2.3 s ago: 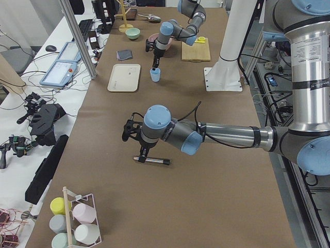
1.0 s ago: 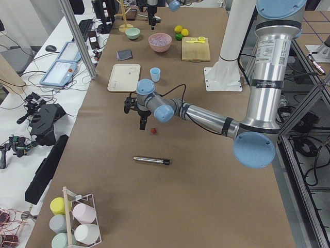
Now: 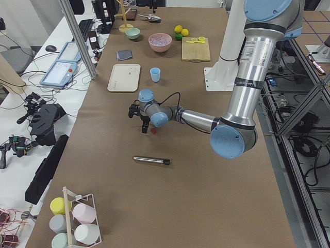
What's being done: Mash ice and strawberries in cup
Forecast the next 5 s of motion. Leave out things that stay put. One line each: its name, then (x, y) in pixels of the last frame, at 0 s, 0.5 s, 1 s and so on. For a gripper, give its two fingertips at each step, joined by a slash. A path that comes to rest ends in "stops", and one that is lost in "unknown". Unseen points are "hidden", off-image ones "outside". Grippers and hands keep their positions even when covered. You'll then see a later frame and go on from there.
small red strawberry: (153, 131) (153, 130) (153, 129) (153, 127) (149, 98) (151, 78) hidden hidden hidden hidden hidden
robot's left gripper: (145, 133)/(149, 122) (150, 134)/(153, 124) (152, 134)/(153, 129) (152, 128)/(153, 124) (148, 99)/(149, 96) (150, 78)/(151, 75) (154, 71)/(155, 68) stops
robot's right gripper: (154, 14)/(151, 10) (154, 14)/(150, 10) (154, 14)/(150, 9) (154, 13)/(150, 9) (154, 13)/(150, 9) (154, 13)/(150, 9) (155, 11)/(152, 6) (156, 6)/(154, 2) (159, 4)/outside stops

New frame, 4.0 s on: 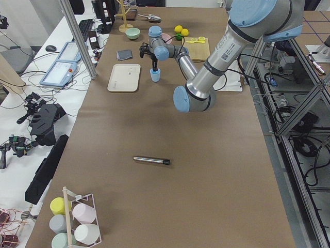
robot's left gripper: (155, 72)/(155, 68) (154, 72)/(155, 69) (154, 72)/(154, 67) (152, 75)/(153, 65) (144, 89)/(145, 79) (133, 116)/(134, 105) (123, 142)/(126, 130) (122, 160)/(125, 146) (128, 163)/(131, 149) (132, 164)/(135, 150) (135, 165)/(139, 152)

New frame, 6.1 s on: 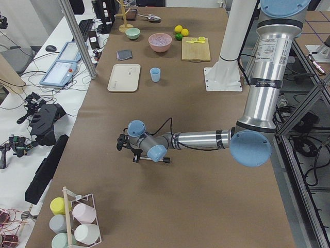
steel muddler with black tip: (152, 159) (152, 158) (153, 158) (152, 156) (147, 145) (137, 128) (128, 110) (128, 91) (131, 63) hidden hidden
robot's left gripper: (138, 159)/(139, 155) (138, 159)/(139, 155) (139, 160)/(140, 154) (140, 158)/(141, 154) (134, 145)/(135, 141) (118, 120)/(120, 117) (113, 106)/(115, 103) (114, 88)/(116, 85) (120, 56)/(123, 53) (129, 36)/(131, 33) (136, 40)/(139, 37)

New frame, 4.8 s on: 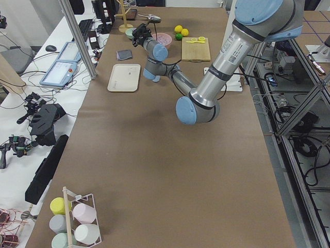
robot's left gripper: (134, 35)/(137, 32) (137, 46)/(140, 44) (141, 48)/(144, 46) (140, 50)/(143, 48) (143, 54)/(146, 52) (145, 55)/(148, 53) (142, 51)/(145, 48) (141, 49)/(144, 47) (142, 45)/(145, 43) (143, 43)/(146, 41) (144, 42)/(147, 40)

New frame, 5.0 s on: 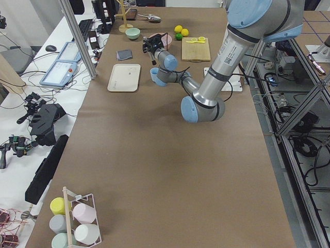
steel muddler with black tip: (150, 52) (151, 56) (152, 59) (153, 61) (153, 61) (151, 59) (148, 57) (144, 54) hidden hidden hidden
robot's left gripper: (144, 42)/(147, 40) (144, 44)/(148, 43) (146, 50)/(149, 49) (148, 53)/(151, 51) (147, 50)/(150, 48) (143, 46)/(146, 44) (145, 48)/(148, 46) (140, 44)/(143, 41) (125, 52)/(127, 49) (110, 87)/(111, 82) (118, 125)/(119, 120)

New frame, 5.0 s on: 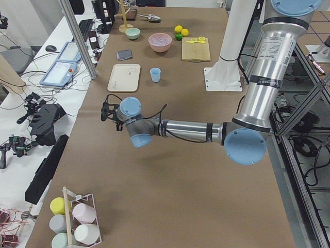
robot's left gripper: (117, 122)/(118, 118) (133, 156)/(134, 151) (143, 173)/(144, 168) (144, 176)/(145, 171) (143, 181)/(146, 165) (136, 173)/(141, 157) (123, 151)/(128, 136) (124, 140)/(129, 125) (128, 163)/(133, 146) (136, 179)/(138, 160) (138, 182)/(140, 162)

